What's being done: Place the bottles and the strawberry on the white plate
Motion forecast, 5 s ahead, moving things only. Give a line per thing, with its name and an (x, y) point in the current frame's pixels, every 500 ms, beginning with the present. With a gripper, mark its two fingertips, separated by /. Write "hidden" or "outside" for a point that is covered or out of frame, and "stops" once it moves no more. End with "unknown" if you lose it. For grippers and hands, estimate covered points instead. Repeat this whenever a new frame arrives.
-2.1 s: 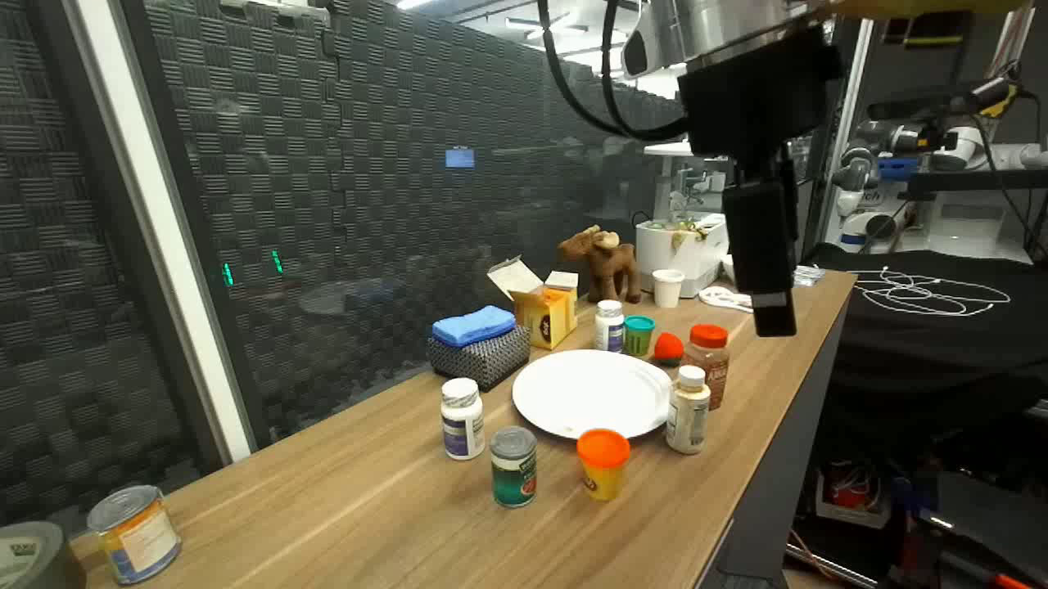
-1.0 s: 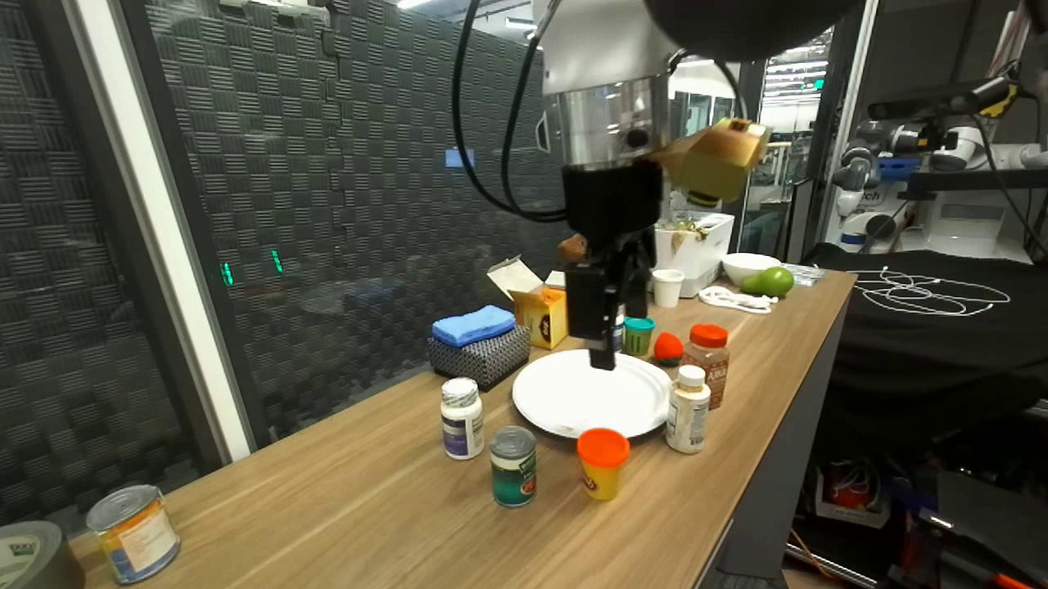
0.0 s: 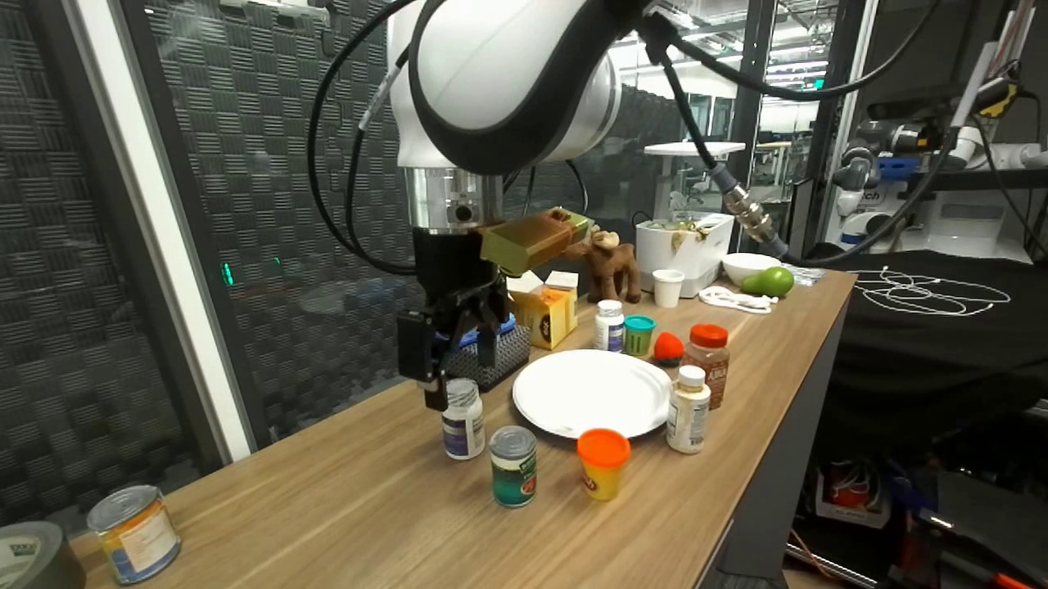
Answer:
white pill bottle with purple label: (462, 419) (461, 419) (466, 413) (481, 369) (515, 337) (553, 341) (551, 359) stops
gripper: (486, 365)/(440, 405) (478, 377)/(438, 413) (472, 382)/(451, 402) (482, 344)/(461, 361) (540, 301)/(518, 310) (566, 316)/(544, 323) (567, 337)/(544, 342) (570, 335)/(537, 346) (550, 312)/(494, 341) (549, 379)/(495, 426) (545, 415)/(497, 468)

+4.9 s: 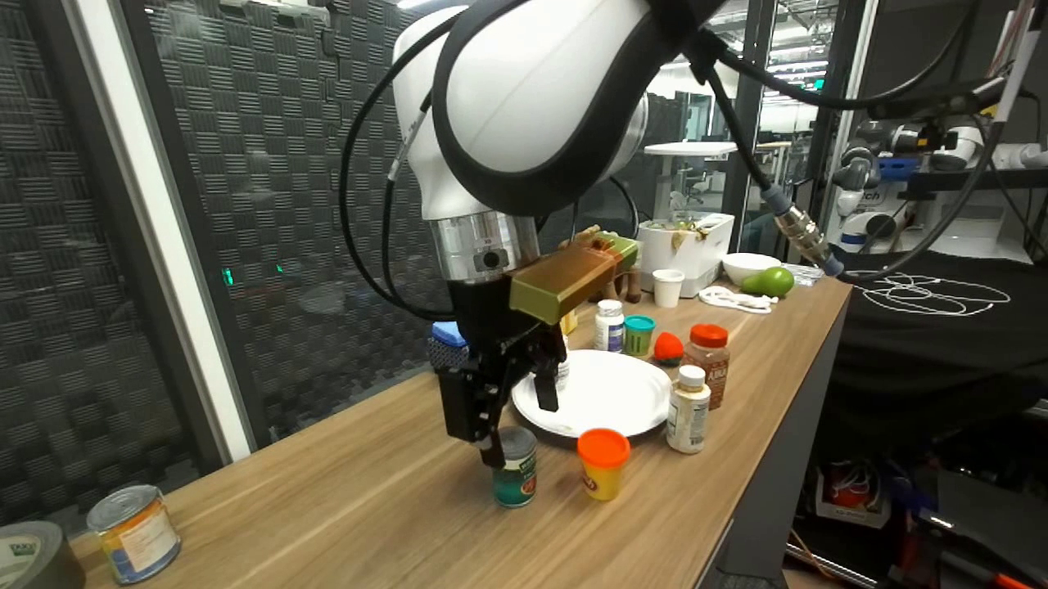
green tin can: (513, 466) (513, 466) (516, 465) (502, 431) (547, 375) (579, 377) (573, 389) (560, 389) stops
gripper: (547, 409)/(498, 461) (549, 426)/(505, 481) (535, 438)/(511, 475) (517, 418)/(501, 444) (562, 361)/(543, 379) (595, 366)/(576, 382) (589, 377)/(569, 393) (573, 378)/(553, 393) (582, 367)/(539, 401) (603, 383)/(556, 428) (639, 423)/(600, 479)

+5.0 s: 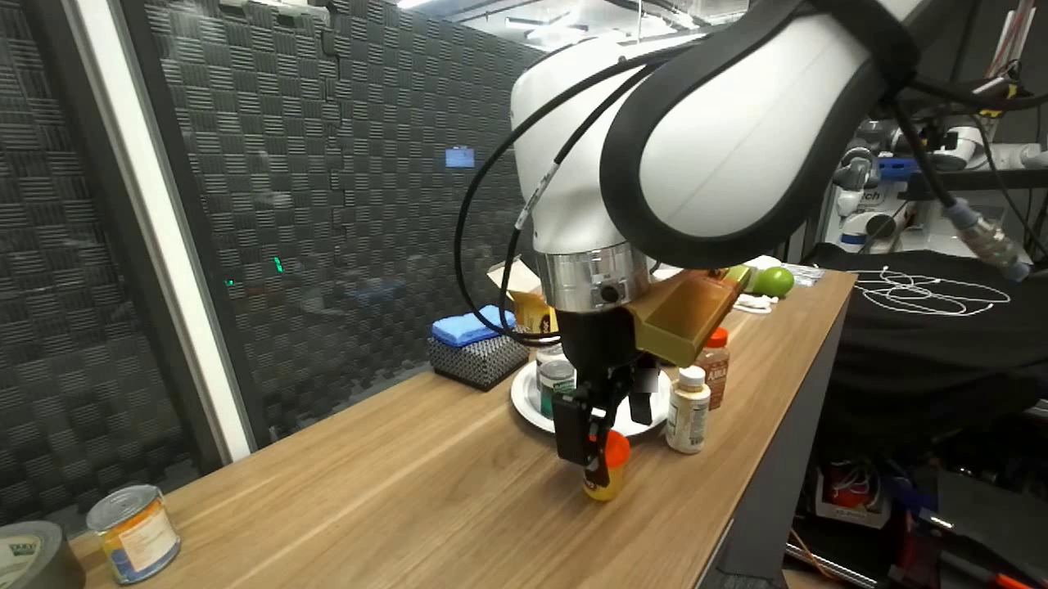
yellow tub with orange lid: (603, 463) (603, 463) (601, 450) (597, 417) (611, 395) (614, 388) (605, 399) stops
gripper: (639, 423)/(600, 479) (628, 421)/(591, 476) (620, 436)/(597, 473) (611, 410)/(590, 440) (628, 366)/(607, 391) (632, 371)/(611, 393) (618, 381)/(597, 403) (616, 375)/(587, 406) (623, 303)/(580, 331) (653, 263)/(605, 280) (646, 278)/(597, 288)

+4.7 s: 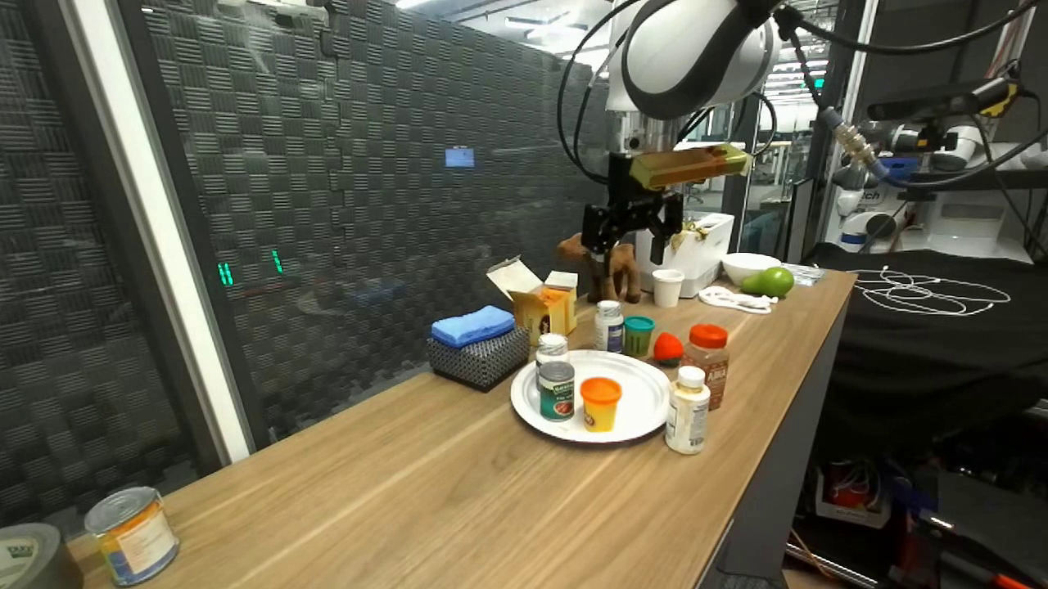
white pill bottle with purple label: (609, 329) (609, 329) (606, 327) (603, 326) (589, 320) (591, 333) (594, 338) (590, 345) (571, 348) stops
gripper: (655, 263)/(606, 276) (638, 293)/(591, 303) (635, 307)/(591, 317) (615, 308)/(593, 313) (596, 294)/(572, 300) (602, 317)/(577, 324) (605, 319)/(579, 325) (602, 323)/(577, 328) (580, 329)/(554, 333) (600, 322)/(550, 331) (656, 296)/(603, 301)

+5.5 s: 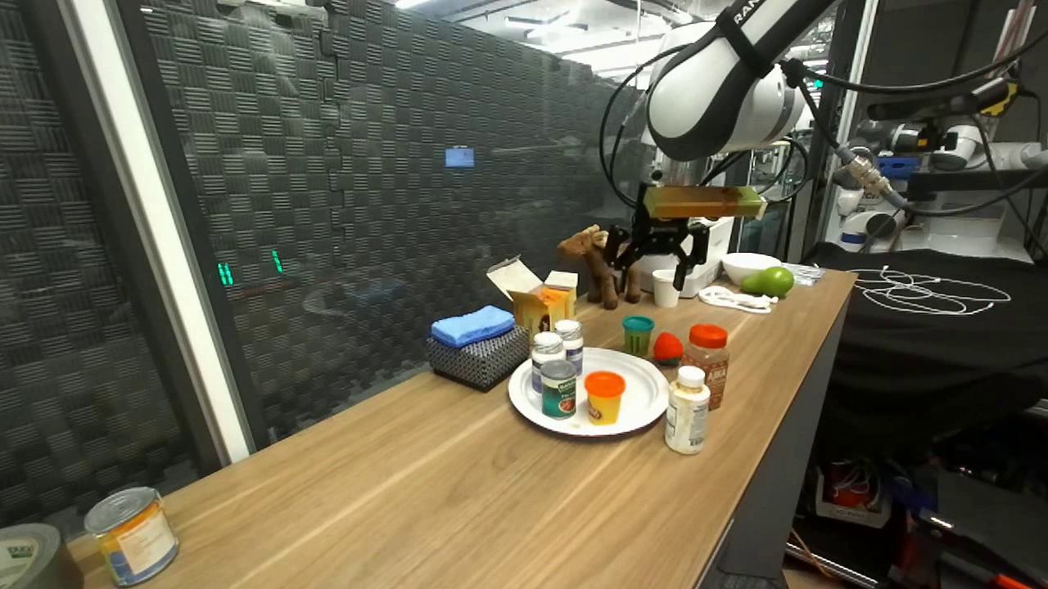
green tub with teal lid: (637, 335) (637, 335) (637, 335) (640, 333) (633, 321) (624, 322) (613, 345) (607, 358) stops
gripper: (676, 289)/(624, 292) (669, 301)/(619, 305) (667, 316)/(617, 322) (655, 321)/(626, 324) (651, 316)/(624, 319) (637, 298)/(610, 306) (620, 334)/(593, 345) (617, 338)/(590, 349) (612, 343)/(585, 352) (625, 328)/(578, 346) (635, 298)/(585, 317)

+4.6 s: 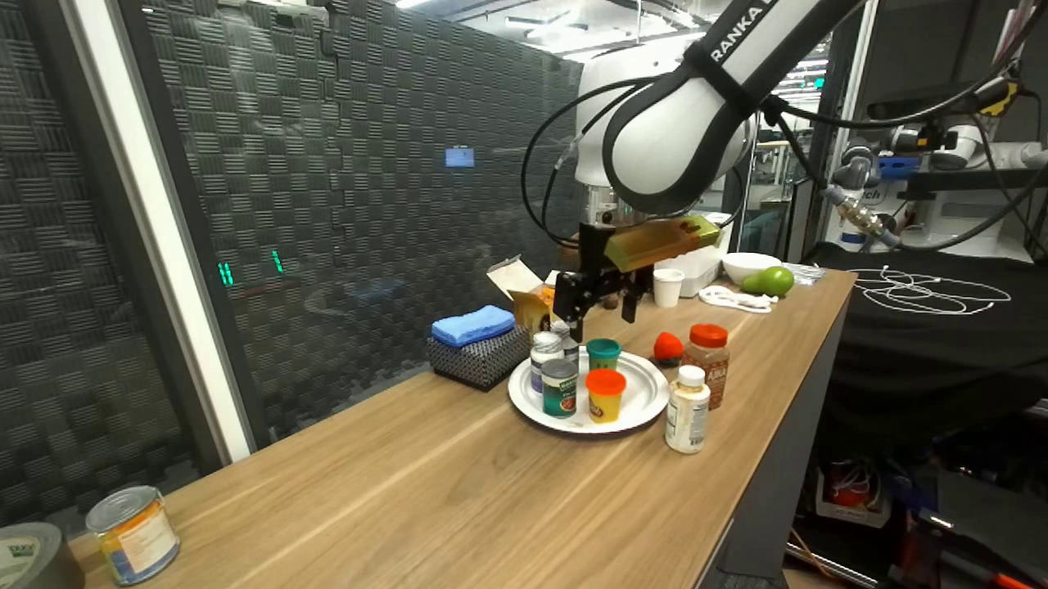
spice jar with red lid: (704, 366) (704, 366) (704, 366) (704, 366) (704, 366) (704, 366) (702, 368) (697, 370) (704, 340) (678, 325) (652, 341)
gripper: (626, 322)/(579, 340) (642, 292)/(590, 311) (715, 280)/(652, 297) (754, 292)/(689, 305) (759, 306)/(698, 318) (742, 324)/(685, 336) (723, 332)/(685, 341) (707, 340)/(679, 345) (713, 307)/(685, 315) (687, 289)/(660, 298) (658, 301)/(631, 310)

